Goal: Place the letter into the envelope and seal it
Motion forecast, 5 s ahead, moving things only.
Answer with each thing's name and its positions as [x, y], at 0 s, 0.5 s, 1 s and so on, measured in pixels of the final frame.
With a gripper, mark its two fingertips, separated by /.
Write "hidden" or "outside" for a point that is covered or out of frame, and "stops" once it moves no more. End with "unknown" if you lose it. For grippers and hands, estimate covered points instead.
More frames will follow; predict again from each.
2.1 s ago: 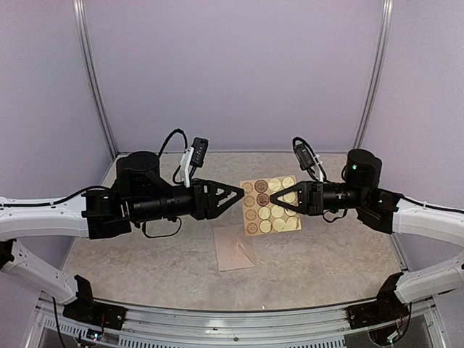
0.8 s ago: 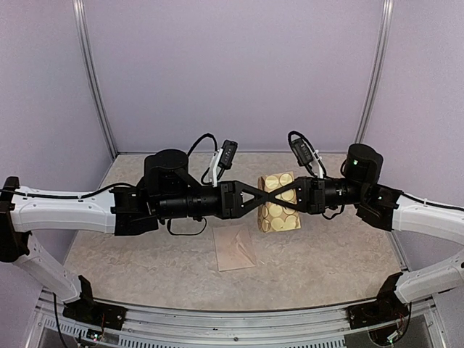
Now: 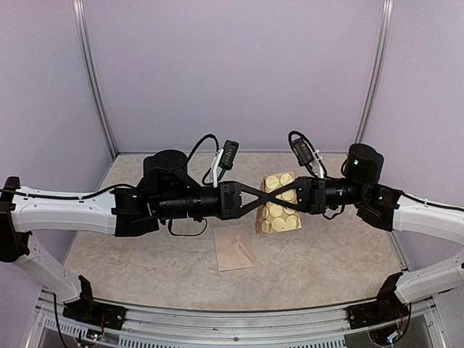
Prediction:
sheet of round stickers: [278, 203] [277, 202] [274, 203] [269, 207] [267, 209] [267, 211] [268, 211] [269, 211] [268, 212] stops
round brown seal sticker: [265, 198] [265, 197] [263, 198] [260, 202] [259, 204] [260, 206] [262, 207] stops
left gripper: [268, 198]/[267, 196] [267, 200]/[265, 197] [259, 200]/[258, 197] [256, 199]/[255, 196] [258, 201]/[257, 199] [260, 206]/[259, 203] [261, 206]/[260, 204] [261, 206]/[260, 204] [262, 207]/[261, 205] stops
right gripper: [266, 198]/[268, 196] [268, 197]/[269, 195] [269, 197]/[270, 195] [267, 200]/[269, 198] [266, 202]/[268, 200] [266, 204]/[267, 202] [266, 205]/[268, 203] [269, 205]/[270, 202] [268, 206]/[270, 203] [266, 208]/[268, 205] [265, 208]/[266, 206]

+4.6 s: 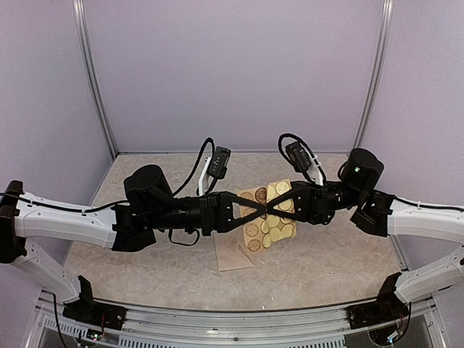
sheet of round stickers: [268, 215] [267, 215] [267, 215] [266, 214] [266, 213] [266, 213] [266, 210] [265, 205] [265, 208] [267, 210] [269, 211]
round brown seal sticker: [264, 210] [262, 210] [261, 209] [260, 208] [259, 207] [260, 207] [257, 205] [256, 200] [256, 203] stops
left gripper: [266, 210]/[265, 208] [263, 208]/[262, 206] [262, 207]/[260, 205] [261, 207]/[259, 205] [260, 206]/[258, 204] [261, 206]/[259, 204] [249, 198]/[247, 195] [246, 191]/[244, 188] [260, 199]/[258, 196] [263, 203]/[261, 200] [263, 205]/[262, 202]

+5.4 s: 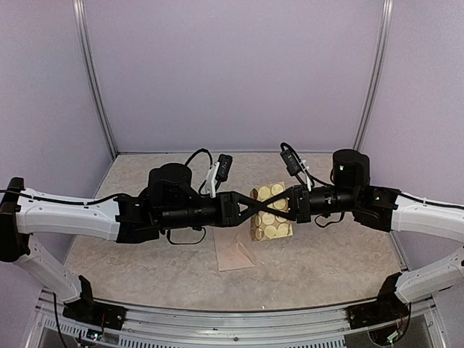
sheet of round stickers: [270, 212] [272, 210] [274, 208] [274, 206] [272, 204] [274, 204] [298, 226] [307, 235] stops
round brown seal sticker: [257, 207] [258, 206] [260, 204] [259, 202] [255, 200] [240, 201] [235, 199] [235, 200] [238, 204] stops
left gripper: [263, 207]/[262, 204] [263, 206]/[261, 204] [262, 206]/[260, 203] [258, 204]/[257, 202] [252, 203]/[251, 201] [238, 204]/[237, 201] [232, 202]/[231, 199] [232, 203]/[231, 200] [235, 206]/[233, 204] stops
right gripper: [260, 207]/[261, 204] [260, 206]/[261, 204] [261, 204]/[262, 202] [262, 202]/[263, 200] [263, 199]/[264, 197] [268, 198]/[270, 196] [295, 219]/[296, 216] [300, 208]/[301, 205] [282, 195]/[281, 187] [257, 205]/[256, 195] [242, 208]/[242, 201]

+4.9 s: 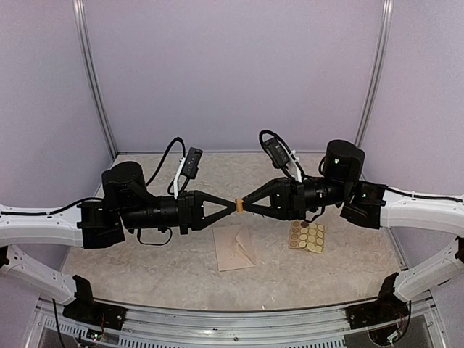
round brown seal sticker: [239, 205] [239, 203] [240, 200] [250, 210] [254, 209] [254, 208] [252, 209] [253, 206] [265, 205] [273, 206] [274, 205]
left gripper: [236, 207]/[235, 205] [236, 206]/[235, 204] [237, 204]/[236, 202] [248, 212]/[246, 210] [252, 211]/[250, 209] [251, 211]/[250, 209] [251, 212]/[249, 209] [246, 209]/[245, 205] [251, 211]/[251, 208] [255, 225]/[255, 222] [243, 233]/[242, 230]
right gripper: [242, 208]/[242, 199] [246, 203]/[247, 199] [258, 198]/[260, 195] [261, 212]/[262, 205] [257, 211]/[258, 205] [256, 209]/[257, 205] [254, 209]/[255, 206] [257, 206]/[258, 203] [269, 205]/[270, 202] [276, 206]/[277, 203] [277, 205]/[278, 203]

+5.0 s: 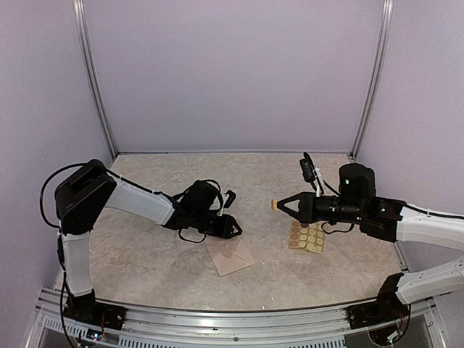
round brown seal sticker: [274, 205] [265, 218] [248, 232] [233, 247] [226, 260] [222, 269] [221, 272] stops
pink envelope: [228, 252] [224, 267] [222, 273] stops
left gripper: [242, 233]/[241, 231] [220, 251]/[220, 249] [212, 253]/[212, 250] [215, 258]/[215, 255] [218, 267]/[218, 264] [218, 270]/[218, 267] [218, 270]/[218, 267] [218, 270]/[218, 267] [216, 270]/[216, 267] [214, 270]/[213, 267] [212, 270]/[211, 267]
right gripper: [277, 205]/[278, 203] [267, 218]/[268, 215] [250, 232]/[251, 229] [235, 246]/[235, 244] [227, 259]/[228, 257] [224, 268]/[224, 266] [223, 272]/[223, 270] [219, 277]/[219, 274] [217, 277]/[217, 274] stops

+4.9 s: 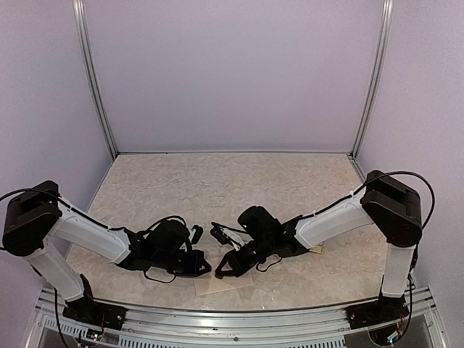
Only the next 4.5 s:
left gripper: [212, 270]/[211, 267] [212, 270]/[211, 267] [212, 270]/[211, 267] [212, 270]/[211, 267] [212, 270]/[211, 267] [212, 270]/[211, 267] [210, 261]/[209, 258] [164, 226]/[159, 225] [113, 189]/[104, 190] [107, 185]/[99, 187]
right gripper: [215, 274]/[215, 272] [215, 278]/[215, 276] [217, 276]/[217, 274] [223, 271]/[223, 269] [224, 270]/[224, 268] [218, 275]/[218, 273] [220, 270]/[220, 268] [280, 237]/[279, 228] [346, 200]/[344, 183] [356, 205]/[356, 186]

